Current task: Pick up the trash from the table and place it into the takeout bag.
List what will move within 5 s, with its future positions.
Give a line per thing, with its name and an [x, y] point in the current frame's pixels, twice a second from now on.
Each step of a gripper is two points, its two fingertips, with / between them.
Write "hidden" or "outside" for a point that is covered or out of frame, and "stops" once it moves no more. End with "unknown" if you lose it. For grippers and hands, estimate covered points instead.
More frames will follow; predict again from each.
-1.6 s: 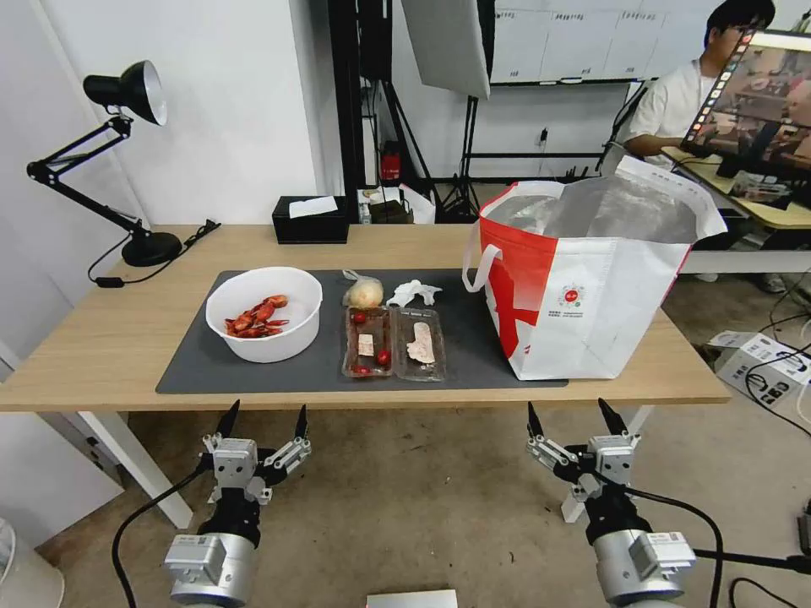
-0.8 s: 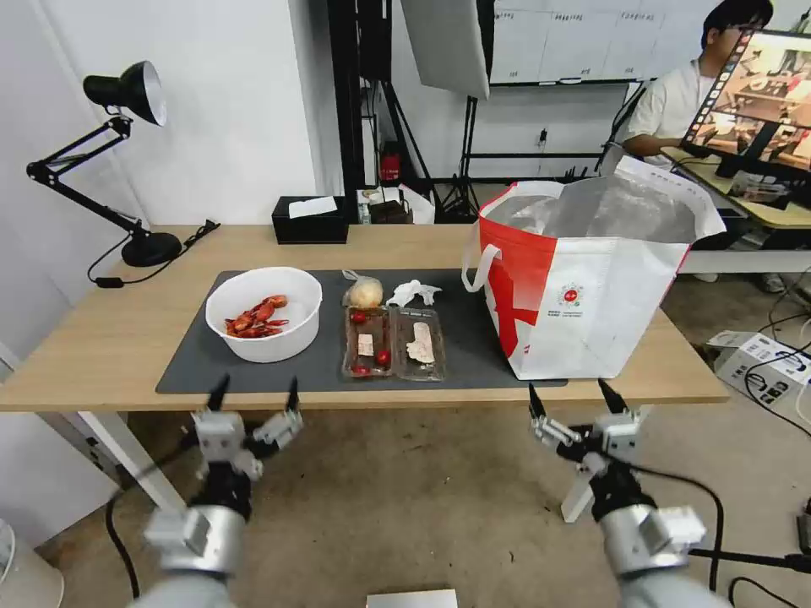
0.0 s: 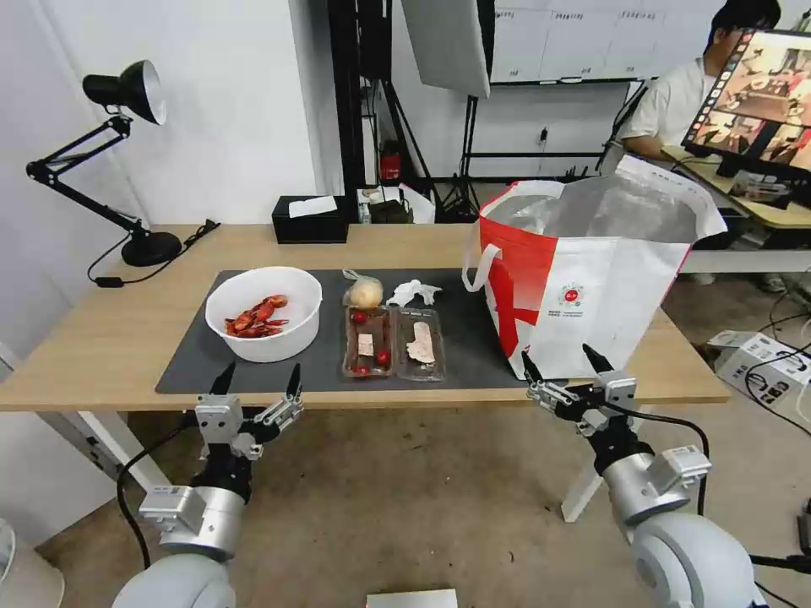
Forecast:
robot's left gripper: [232, 367]/[299, 366] [230, 370]/[297, 369] [226, 370]/[294, 370] [216, 372]/[285, 373] [204, 388]/[273, 386] [194, 390]/[263, 388] [189, 394]/[259, 392] [189, 394]/[259, 391] [187, 399]/[257, 395] stops
robot's right gripper: [584, 348]/[525, 355] [580, 357]/[521, 363] [544, 362]/[511, 340] [496, 351]/[486, 312] [454, 378]/[445, 335] [437, 391]/[423, 348] [419, 381]/[411, 337] [428, 386]/[420, 345] [438, 381]/[420, 342] [432, 386]/[415, 345] [423, 388]/[407, 346]

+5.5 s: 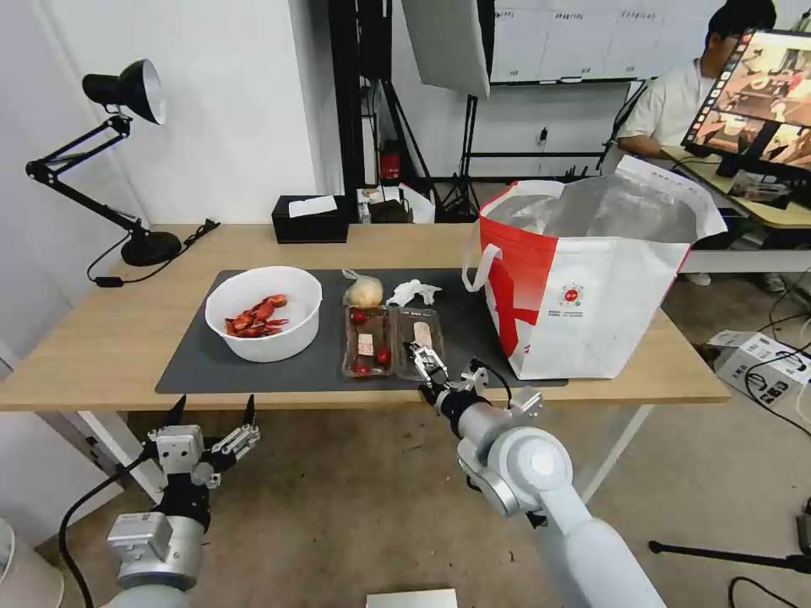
clear plastic clamshell container: [394, 343] [394, 343] [394, 343] [394, 341] [394, 338] [388, 336] [378, 337] [368, 339] stops
robot's left gripper: [183, 401]/[254, 398] [182, 402]/[253, 399] [181, 402]/[252, 399] [181, 403]/[252, 400] [177, 403]/[249, 400] [173, 399]/[245, 395] [167, 394]/[240, 391] [165, 391]/[240, 388] [163, 386]/[238, 383] stops
robot's right gripper: [421, 388]/[404, 346] [418, 388]/[401, 346] [415, 387]/[399, 345] [416, 378]/[399, 336] [418, 365]/[400, 324] [429, 342]/[409, 303] [388, 339]/[359, 305] [382, 337]/[350, 303] [404, 286]/[378, 274] [370, 267]/[364, 270] [353, 288]/[353, 288]

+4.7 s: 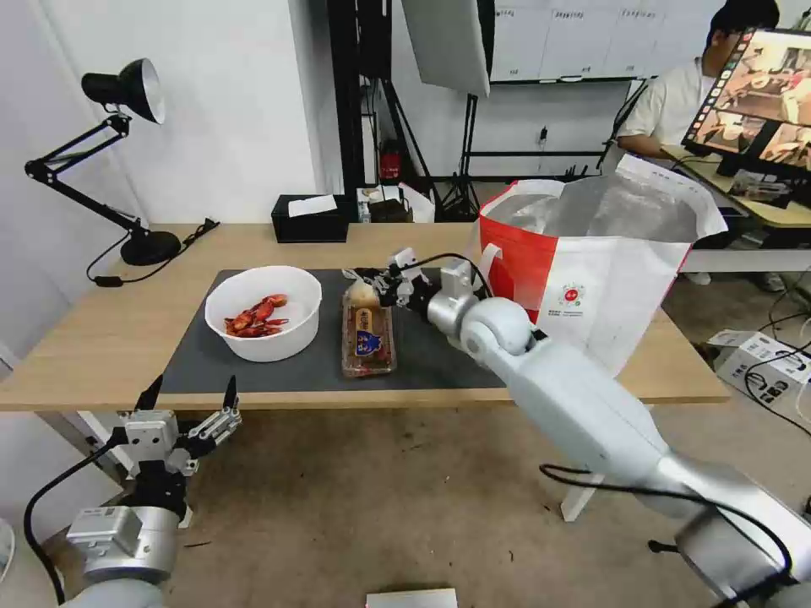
robot's left gripper: [159, 381]/[235, 379] [160, 380]/[236, 378] [164, 379]/[239, 376] [164, 378]/[239, 377] [197, 360]/[263, 358] [297, 360]/[335, 346] [316, 354]/[346, 332] [327, 356]/[359, 335] [320, 356]/[353, 335] [326, 356]/[360, 336] [331, 357]/[366, 338]
robot's right gripper: [356, 274]/[356, 274] [353, 294]/[352, 294] [354, 307]/[354, 307] [357, 309]/[357, 309] [365, 285]/[365, 285] [365, 294]/[365, 294] [359, 290]/[359, 290] [363, 292]/[362, 292] [362, 304]/[362, 304] stops

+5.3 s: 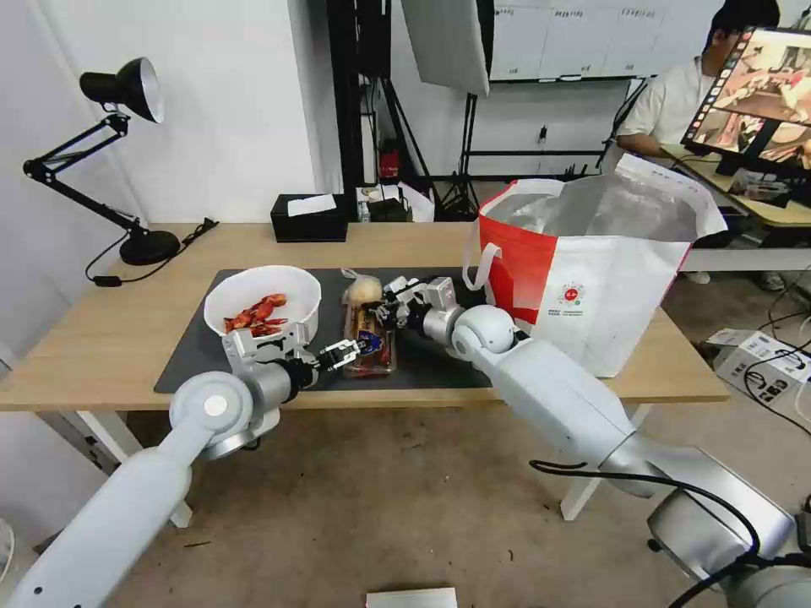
clear plastic clamshell container: [369, 341] [369, 341] [370, 341] [379, 339] [378, 339] [376, 338] [373, 331] [366, 318] [352, 285] [369, 231] [420, 184]
robot's left gripper: [336, 360]/[371, 341] [345, 362]/[379, 341] [353, 357]/[378, 342] [361, 352]/[370, 345] [361, 354]/[369, 349] [362, 351]/[362, 351] [358, 346]/[358, 346] [353, 336]/[353, 336] [326, 308]/[326, 308] [347, 247]/[348, 247] [401, 198]/[401, 198]
robot's right gripper: [365, 307]/[365, 307] [366, 307]/[366, 307] [365, 308]/[365, 308] [368, 308]/[368, 308] [369, 307]/[369, 307] [370, 304]/[370, 304] [378, 281]/[378, 281] [432, 289]/[421, 293] [490, 311]/[454, 324] [506, 361]/[455, 378] [530, 377]/[475, 393]

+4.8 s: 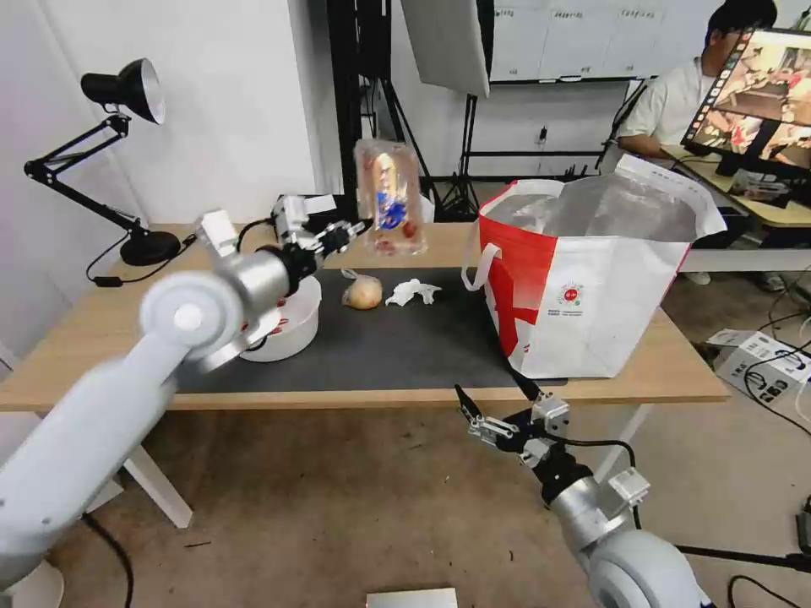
clear plastic clamshell container: [390, 199] [465, 162] [518, 150] [556, 163] hidden hidden hidden hidden hidden hidden hidden
robot's left gripper: [371, 222]/[371, 222] [444, 175]/[444, 175] [504, 165]/[504, 165] [541, 190]/[541, 190] [542, 200]/[560, 200] [471, 200]/[518, 198] [340, 243]/[393, 255] [252, 318]/[310, 330] [235, 380]/[293, 388] [231, 399]/[289, 407] [231, 397]/[289, 405]
robot's right gripper: [510, 372]/[458, 389] [546, 395]/[487, 409] [547, 411]/[488, 424] [543, 417]/[484, 430] [542, 420]/[483, 432] [537, 416]/[478, 428] [536, 405]/[477, 419] [538, 404]/[478, 418] [553, 407]/[491, 418] [548, 415]/[487, 427] [537, 411]/[476, 425]

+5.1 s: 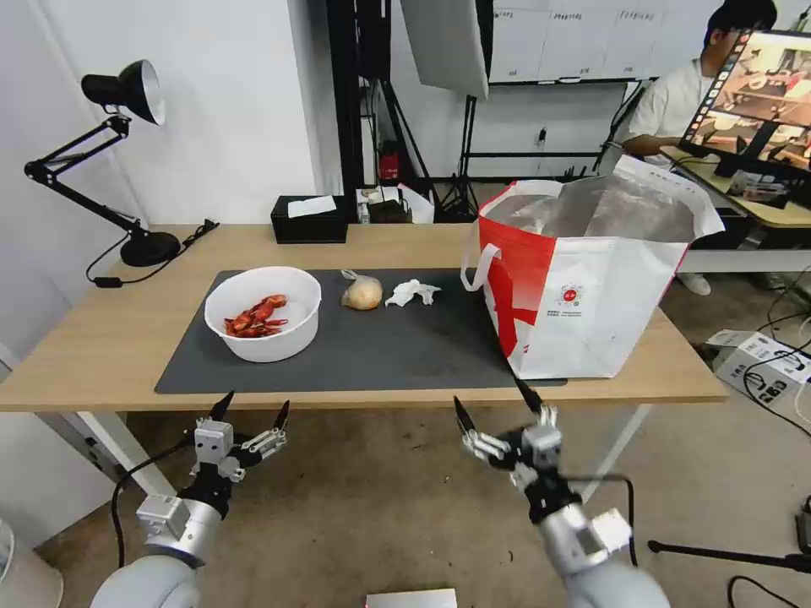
robot's left gripper: [231, 396]/[289, 404] [227, 398]/[285, 406] [219, 408]/[278, 414] [222, 415]/[281, 421] [224, 415]/[282, 421] [224, 409]/[282, 415] [227, 407]/[285, 414] [230, 406]/[288, 413] stops
robot's right gripper: [523, 396]/[464, 413] [468, 328]/[417, 354] [439, 288]/[390, 298] [444, 283]/[398, 286] [443, 282]/[399, 282] [431, 279]/[388, 281] [429, 280]/[387, 282] [432, 282]/[390, 285] [426, 287]/[392, 289] [412, 294]/[402, 295] [405, 296]/[405, 296]

